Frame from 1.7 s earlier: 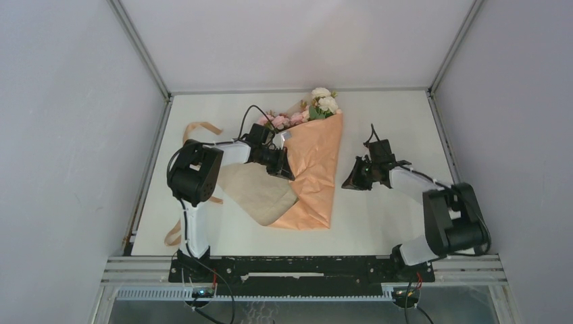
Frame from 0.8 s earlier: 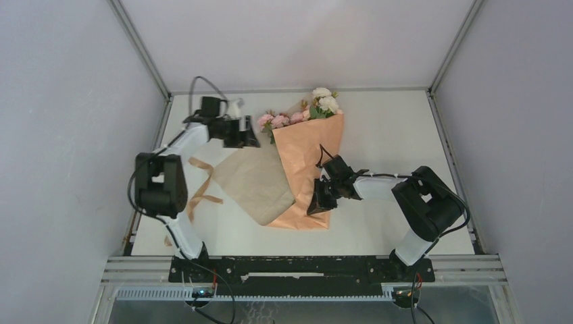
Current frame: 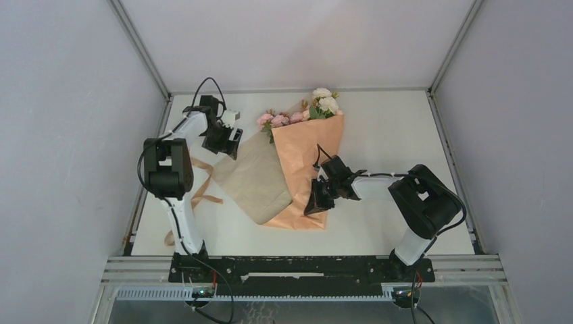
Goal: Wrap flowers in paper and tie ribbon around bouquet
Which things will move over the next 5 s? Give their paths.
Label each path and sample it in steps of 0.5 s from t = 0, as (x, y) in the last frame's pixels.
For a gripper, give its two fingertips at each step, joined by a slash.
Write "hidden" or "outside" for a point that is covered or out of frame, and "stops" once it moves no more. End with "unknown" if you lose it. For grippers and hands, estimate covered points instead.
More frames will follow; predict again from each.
peach wrapping paper: (286, 173) (291, 171) (291, 171) (289, 170) (288, 169) (287, 168) (288, 168) (297, 165) (305, 163) (311, 160) (315, 156)
robot's left gripper: (219, 154)/(236, 159) (236, 174)/(249, 178) (254, 184)/(259, 184) (235, 188)/(248, 184) (242, 200)/(256, 190) (239, 188)/(247, 181) (239, 188)/(239, 188) (267, 159)/(267, 159) (322, 148)/(322, 148) (320, 160)/(320, 160) (334, 159)/(334, 159)
robot's right gripper: (305, 213)/(305, 213) (305, 213)/(305, 213) (305, 213)/(305, 213) (304, 213)/(304, 213) (305, 213)/(305, 213) (305, 213)/(305, 213) (304, 213)/(304, 213) (304, 213)/(304, 213) (304, 213)/(304, 213) (321, 204)/(321, 204) (329, 194)/(329, 194)

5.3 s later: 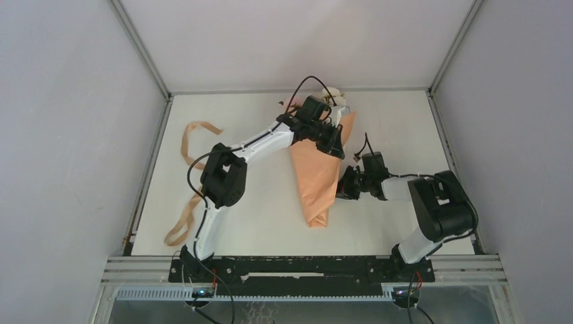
peach wrapping paper: (318, 154) (317, 162) (319, 162) (320, 162) (320, 161) (316, 155) (316, 155) (316, 155) (316, 164) stops
robot's left gripper: (344, 157)/(344, 157) (337, 168)/(337, 168) (336, 166)/(337, 166) (334, 151)/(337, 155) (331, 191)/(332, 202) (331, 187)/(332, 199) (332, 189)/(331, 202) (330, 190)/(328, 203) (330, 202)/(328, 213) (330, 231)/(324, 243) (315, 235)/(313, 239)
robot's right gripper: (329, 193)/(329, 193) (343, 180)/(350, 184) (334, 187)/(335, 187) (341, 194)/(341, 194) (344, 184)/(349, 188) (336, 173)/(342, 178) (344, 167)/(353, 173) (335, 167)/(337, 169) (335, 177)/(335, 177) (335, 177)/(335, 177) (338, 172)/(338, 172)

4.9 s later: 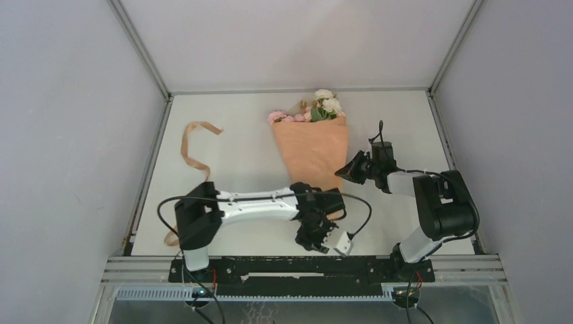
tan ribbon: (193, 185) (193, 185) (193, 185) (193, 185) (193, 185) (195, 186) (207, 189) (211, 190) (215, 191) (216, 193) (229, 205)
robot's left gripper: (314, 240)/(309, 249) (324, 226)/(323, 227) (308, 241)/(307, 243) (215, 152)/(228, 158) (176, 139)/(195, 138) (185, 154)/(198, 153) (214, 179)/(214, 179) (260, 182)/(260, 182) (201, 133)/(222, 130) (220, 143)/(220, 143) (272, 215)/(272, 215)

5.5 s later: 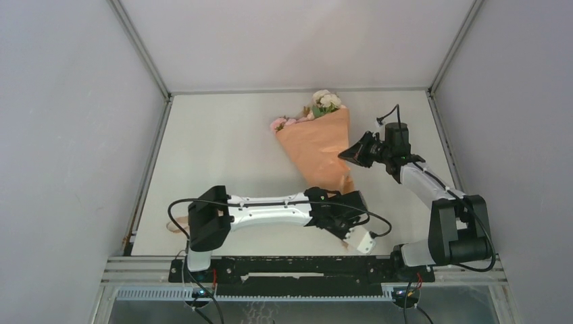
peach wrapping paper: (322, 152) (324, 150) (316, 156) (313, 162) (313, 163) (314, 164) (314, 165) (312, 165) (311, 165) (297, 175) (294, 191)
pink and white flowers: (312, 114) (305, 114) (304, 115) (304, 116) (304, 116) (305, 117) (305, 117) (305, 117) (305, 117) (304, 124) (303, 133)
tan ribbon: (246, 219) (261, 219) (276, 218) (277, 218) (277, 218) (277, 218) (277, 217) (279, 214) (281, 212) (292, 193) (303, 195)
robot's left gripper: (337, 222)/(337, 222) (355, 201)/(341, 220) (295, 209)/(287, 226) (243, 224)/(233, 242) (248, 220)/(238, 237) (251, 213)/(254, 225) (229, 211)/(242, 211) (237, 227)/(244, 226) (244, 229)/(244, 229) (248, 134)/(248, 134) (294, 179)/(294, 179)
robot's right gripper: (339, 155)/(339, 155) (340, 149)/(340, 149) (336, 157)/(336, 157) (332, 165)/(332, 165) (332, 166)/(332, 166) (332, 169)/(332, 169) (333, 169)/(333, 169) (332, 170)/(332, 170) (331, 168)/(331, 168) (310, 178)/(310, 178) (306, 202)/(306, 202)

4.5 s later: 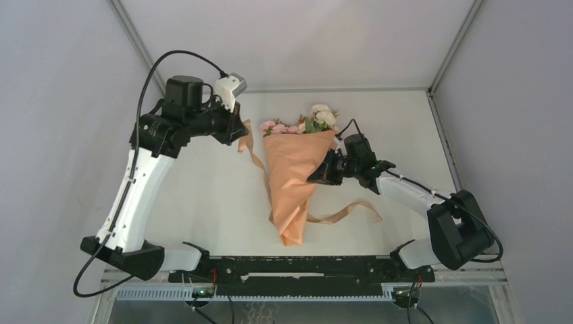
peach wrapping paper: (295, 177) (294, 192) stops
tan ribbon: (294, 190) (304, 195) (304, 197) (305, 196) (305, 196) (314, 189) (305, 186) (293, 184) (296, 187) (301, 188) (299, 183)
robot's left gripper: (249, 132)/(249, 132) (296, 182)/(296, 182) (301, 196)/(301, 196) (303, 195)/(303, 195) (304, 193)/(304, 193) (304, 193)/(304, 193) (304, 193)/(304, 193) (297, 184)/(297, 184) (279, 202)/(279, 202) (308, 191)/(308, 191) (318, 159)/(318, 159)
robot's right gripper: (308, 180)/(308, 180) (306, 202)/(307, 203) (327, 187)/(350, 189) (357, 158)/(369, 163) (351, 201)/(364, 208) (393, 179)/(393, 179) (329, 145)/(329, 145) (306, 181)/(306, 181) (279, 161)/(279, 161) (288, 156)/(300, 156) (319, 170)/(329, 168)

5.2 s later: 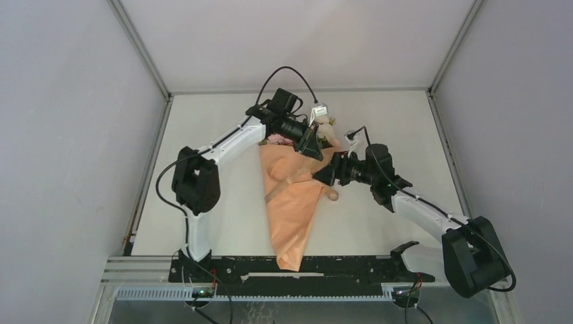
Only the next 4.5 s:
robot's left gripper: (323, 159)/(323, 159) (324, 159)/(324, 159) (316, 151)/(320, 154) (283, 161)/(286, 183) (284, 171)/(284, 179) (281, 175)/(281, 175) (286, 165)/(286, 165) (287, 166)/(287, 166) stops
robot's right gripper: (313, 175)/(324, 172) (302, 166)/(315, 165) (303, 163)/(303, 163) (308, 161)/(308, 161) (307, 162)/(307, 162) (304, 161)/(304, 161) (300, 175)/(301, 175) (309, 190)/(316, 189) (331, 174)/(338, 174) (301, 194)/(310, 192)

